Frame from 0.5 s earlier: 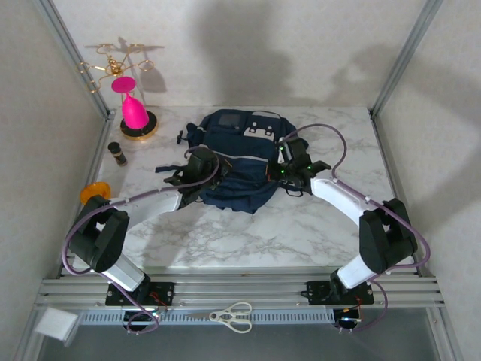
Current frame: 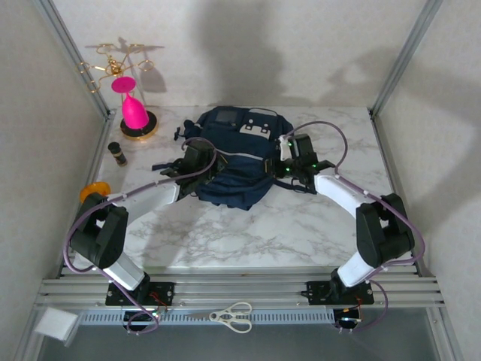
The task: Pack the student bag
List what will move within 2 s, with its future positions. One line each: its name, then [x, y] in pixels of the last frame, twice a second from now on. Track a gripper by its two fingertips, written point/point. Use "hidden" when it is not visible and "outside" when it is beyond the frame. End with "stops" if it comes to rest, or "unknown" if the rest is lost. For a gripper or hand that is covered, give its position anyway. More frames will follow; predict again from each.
robot's left gripper: [222, 162]/[222, 161] [209, 162]/[209, 162] [202, 162]/[206, 159] [125, 179]/[150, 165] [134, 183]/[160, 176]
robot's right gripper: [269, 166]/[274, 166] [266, 171]/[276, 165] [251, 174]/[258, 167] [318, 164]/[342, 166] [320, 177]/[345, 179]

